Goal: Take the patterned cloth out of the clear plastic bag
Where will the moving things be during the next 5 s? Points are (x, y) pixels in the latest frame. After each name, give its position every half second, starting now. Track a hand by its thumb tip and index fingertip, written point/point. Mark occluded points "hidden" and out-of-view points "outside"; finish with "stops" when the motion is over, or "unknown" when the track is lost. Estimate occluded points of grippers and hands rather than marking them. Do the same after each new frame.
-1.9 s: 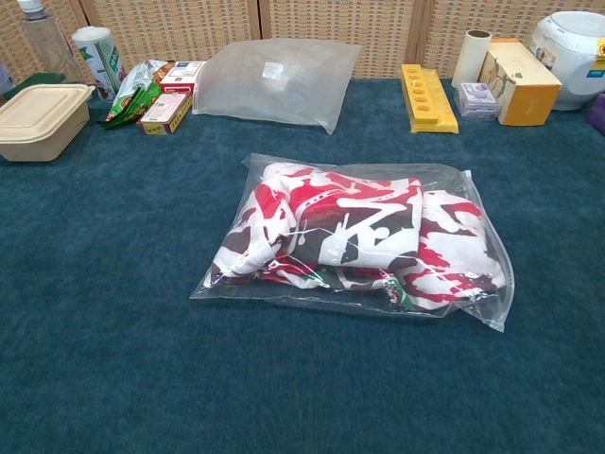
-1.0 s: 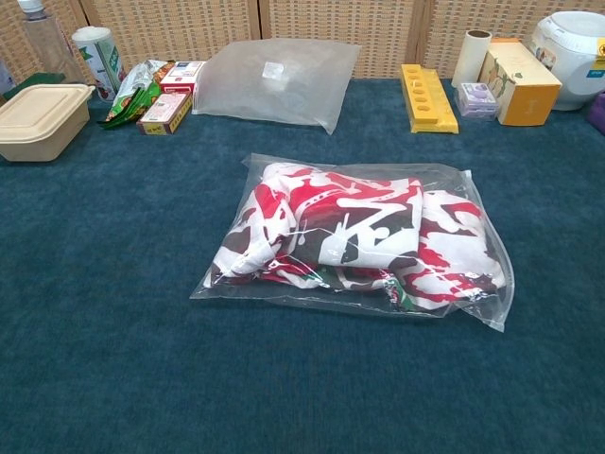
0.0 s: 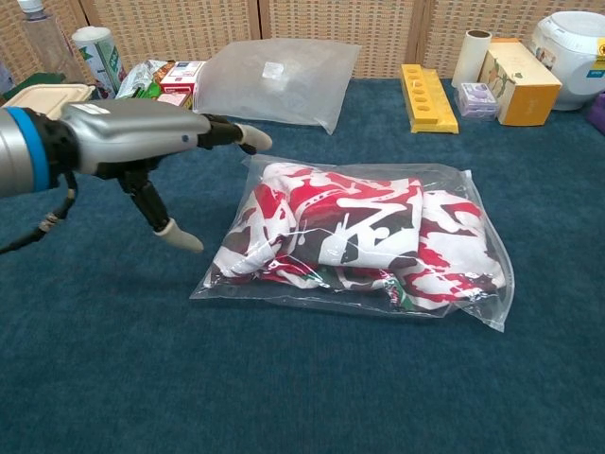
clear plastic zip bag: (361, 236) (372, 226) (376, 218) (378, 221) (378, 221) (386, 230) (400, 224) (413, 150) (393, 123) (362, 122) (389, 125)
red, white and grey patterned cloth: (355, 236) (372, 223) (384, 216) (391, 219) (391, 219) (395, 226) (403, 221) (414, 150) (399, 126) (375, 128) (401, 129)
left robot hand: (201, 249)/(270, 146) (259, 222)/(314, 133) (290, 178)/(339, 93) (283, 170)/(347, 85) (312, 198)/(384, 122) (347, 227)/(404, 176) (382, 225)/(412, 174) (396, 157)/(415, 95) (356, 138)/(374, 57) (318, 141)/(345, 51) (342, 144)/(370, 48)

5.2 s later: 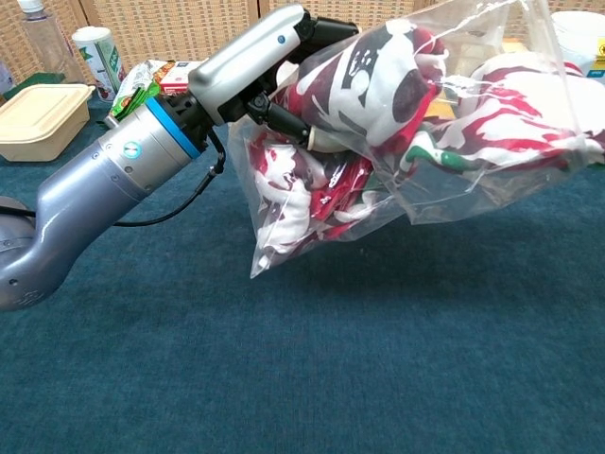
clear plastic zip bag: (400, 127) (424, 130) (434, 129) (433, 127) (425, 126) (410, 134) (405, 160) (419, 196) (417, 201) (422, 205) (421, 209)
red, white and grey patterned cloth: (411, 130) (424, 135) (430, 137) (427, 135) (421, 133) (415, 139) (419, 165) (438, 200) (434, 204) (438, 208) (438, 211)
left robot hand: (352, 145)/(380, 47) (377, 147)/(404, 52) (386, 146)/(411, 50) (386, 144)/(411, 51) (379, 144)/(402, 53) (370, 150)/(393, 64) (371, 170)/(403, 78) (382, 191)/(426, 82) (328, 157)/(383, 48) (253, 172)/(317, 89) (226, 180)/(299, 106)
right robot hand: outside (595, 146)/(563, 63) (556, 143)/(537, 79) (537, 133)/(519, 89) (540, 114)/(524, 81) (552, 108)/(530, 74) (554, 122)/(523, 89) (548, 146)/(513, 121) (562, 156)/(530, 131) (573, 166)/(543, 140) (574, 170)/(543, 147)

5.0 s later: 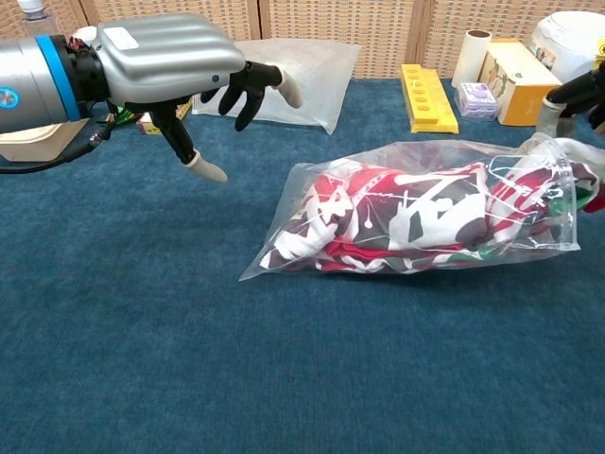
clear plastic zip bag: (421, 209) (419, 214) (418, 217) (418, 218) (418, 216) (419, 215) (407, 215) (387, 214) (331, 209) (238, 210) (153, 210)
red, white and grey patterned cloth: (438, 211) (434, 216) (434, 219) (435, 219) (438, 218) (441, 218) (440, 219) (440, 216) (444, 205) (455, 196) (463, 199)
left robot hand: (226, 180)/(299, 106) (216, 227)/(285, 160) (240, 248)/(288, 166) (254, 202)/(304, 138) (280, 192)/(317, 143) (307, 208)/(324, 174) (302, 191)/(305, 181) (281, 180)/(283, 170) (224, 166)/(226, 156) (133, 154)/(132, 145) (48, 150)/(43, 140)
right robot hand: (574, 170)/(543, 147) (565, 177)/(534, 156) (564, 182)/(534, 161) (570, 183)/(540, 162) (577, 183)/(547, 161) (581, 180)/(554, 158) (583, 177)/(556, 155) (589, 170)/(563, 148) (603, 154)/(583, 133) outside outside

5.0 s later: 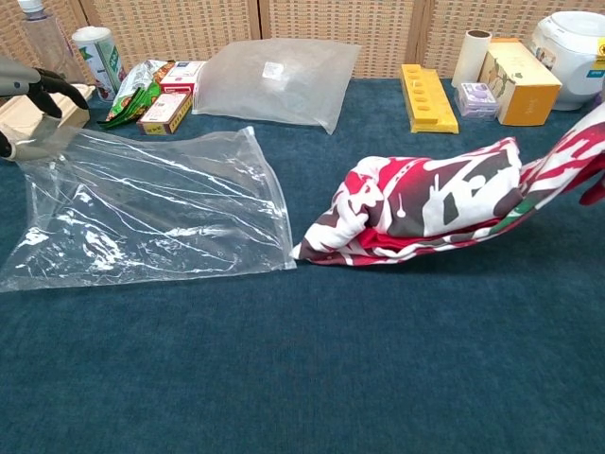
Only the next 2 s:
clear plastic zip bag: (153, 210) (176, 212) stops
red, white and grey patterned cloth: (463, 199) (463, 235) stops
left robot hand: (48, 150)/(43, 140) (80, 131)/(101, 89) outside outside outside

